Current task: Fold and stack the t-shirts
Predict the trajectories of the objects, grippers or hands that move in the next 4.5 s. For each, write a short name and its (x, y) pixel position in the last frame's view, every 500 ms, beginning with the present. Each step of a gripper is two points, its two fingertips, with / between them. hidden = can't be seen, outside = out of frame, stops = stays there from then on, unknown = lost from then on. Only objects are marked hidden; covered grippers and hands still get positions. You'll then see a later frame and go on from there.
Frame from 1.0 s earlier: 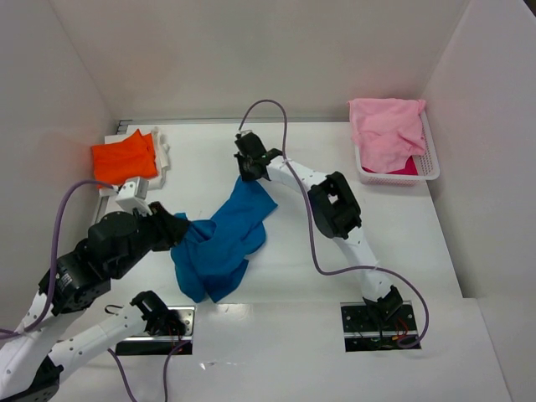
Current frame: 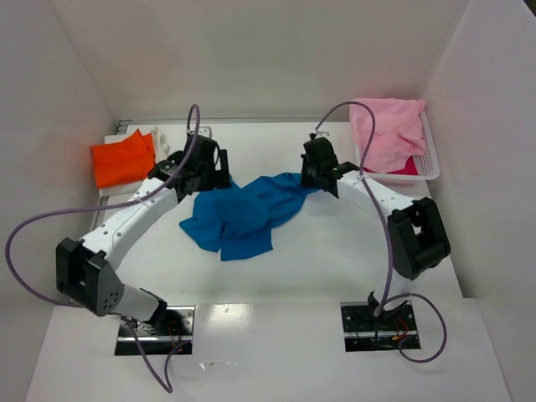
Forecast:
blue t-shirt: (243, 214) (245, 212) (246, 211) (248, 209) (255, 196) (245, 175) (252, 143) (301, 168) (336, 173) (333, 176)
robot's left gripper: (197, 184)/(225, 181) (194, 188)/(216, 185) (201, 211)/(214, 209) (200, 211)/(200, 211) (176, 210)/(176, 210) (141, 135)/(141, 135) (124, 117)/(124, 117) (78, 74)/(78, 74) (207, 154)/(221, 156) (277, 185)/(292, 194)
robot's right gripper: (305, 180)/(305, 180) (316, 172)/(316, 172) (316, 160)/(316, 160) (318, 154)/(318, 154) (339, 126)/(339, 126) (348, 105)/(348, 105) (370, 95)/(370, 95) (383, 90)/(383, 90) (365, 129)/(365, 129) (368, 140)/(368, 140)

